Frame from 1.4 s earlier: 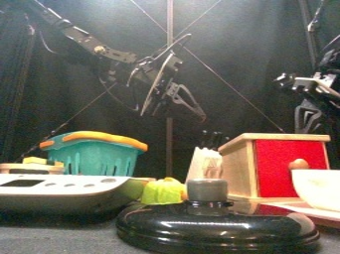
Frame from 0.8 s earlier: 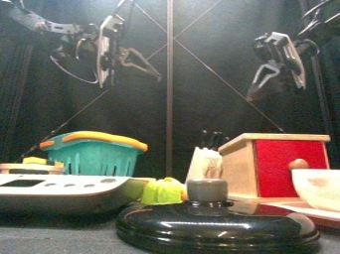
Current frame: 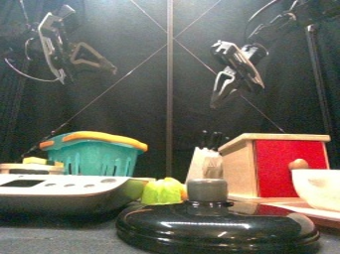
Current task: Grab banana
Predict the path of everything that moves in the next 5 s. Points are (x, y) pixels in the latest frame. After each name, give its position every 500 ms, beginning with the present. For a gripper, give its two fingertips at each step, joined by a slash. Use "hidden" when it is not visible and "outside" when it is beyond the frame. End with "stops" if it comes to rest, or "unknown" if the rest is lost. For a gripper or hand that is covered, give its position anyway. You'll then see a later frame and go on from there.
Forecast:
left gripper: (116, 69)/(114, 73) (102, 74)/(100, 78) (99, 77)/(97, 81) (98, 79)/(96, 83) (98, 81)/(96, 85) (98, 83)/(96, 87) stops
right gripper: (211, 106)/(214, 108) (182, 120)/(186, 121) (162, 140)/(178, 146) (163, 155)/(173, 163) (165, 169)/(168, 179) (164, 180)/(165, 189) (164, 185)/(168, 194) (165, 190)/(172, 198) (168, 192)/(180, 200) (168, 190)/(181, 198) (164, 186)/(174, 194)

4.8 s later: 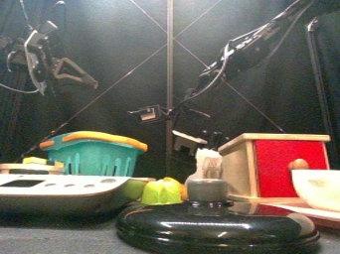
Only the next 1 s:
yellow-orange toy fruit: (173, 189) (181, 188) (210, 187)
right gripper: (168, 189)/(182, 197) (159, 182)/(163, 190) (150, 190)/(155, 197)

